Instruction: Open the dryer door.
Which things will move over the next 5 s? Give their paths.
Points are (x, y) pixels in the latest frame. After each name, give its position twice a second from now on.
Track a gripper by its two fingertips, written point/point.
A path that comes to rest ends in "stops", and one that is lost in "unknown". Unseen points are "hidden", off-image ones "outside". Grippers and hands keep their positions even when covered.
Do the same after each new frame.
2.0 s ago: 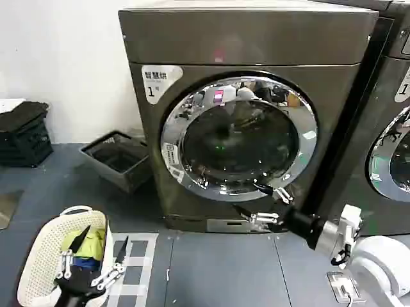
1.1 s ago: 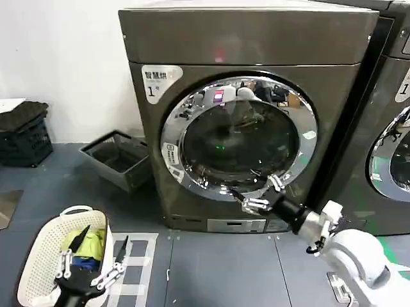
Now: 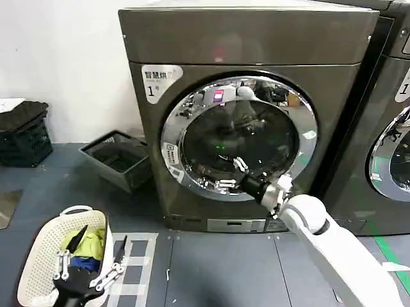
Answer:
round chrome and glass dryer door: (239, 139) (239, 139) (239, 139) (239, 139) (239, 139) (239, 140) (238, 143) (238, 150) (241, 158) (245, 166) (249, 173)
left gripper: (88, 224)/(126, 235) (87, 228)/(126, 238) (87, 228)/(126, 238) (88, 228)/(127, 239) (87, 229)/(126, 239) (86, 229)/(126, 239) (84, 222)/(124, 234) (82, 211)/(121, 225) (87, 203)/(122, 218) (97, 191)/(128, 209) (107, 180)/(135, 200)
right gripper: (218, 155)/(201, 176) (210, 150)/(193, 169) (199, 148)/(182, 166) (191, 147)/(174, 165) (183, 148)/(168, 166) (178, 149)/(163, 169) (178, 156)/(162, 178) (182, 166)/(169, 192) (190, 179)/(182, 210) (201, 193)/(198, 230) (212, 206)/(214, 249)

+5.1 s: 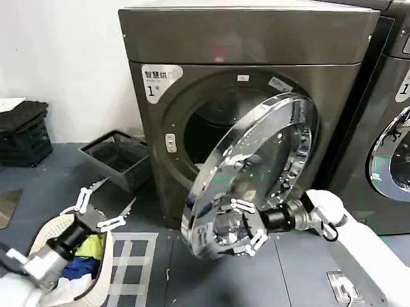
round chrome and glass dryer door: (250, 175) (252, 177) (253, 179) (255, 182) (264, 188) (293, 200) (323, 203) (354, 201) (373, 197) (373, 190) (373, 184)
left gripper: (109, 178)/(136, 198) (144, 172)/(165, 197) (178, 168)/(192, 197) (202, 169)/(214, 204) (230, 174)/(238, 209) (258, 177)/(270, 214) (294, 185)/(307, 222) (335, 197)/(346, 234) (357, 203)/(367, 239) (350, 202)/(361, 236) (356, 203)/(368, 238)
right gripper: (214, 209)/(217, 253) (251, 212)/(253, 253) (294, 218)/(292, 257) (346, 232)/(334, 271) outside outside outside outside outside outside outside

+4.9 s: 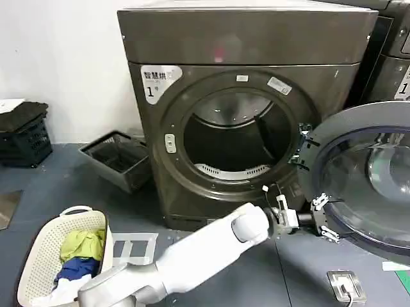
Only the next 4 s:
left gripper: (344, 201)/(356, 233) (373, 209)/(385, 251) (284, 211)/(291, 246) (205, 217)/(210, 249) (142, 231)/(139, 254) (97, 251)/(88, 259) (79, 264)/(73, 269) (78, 267)/(72, 272) (76, 266)/(70, 271)

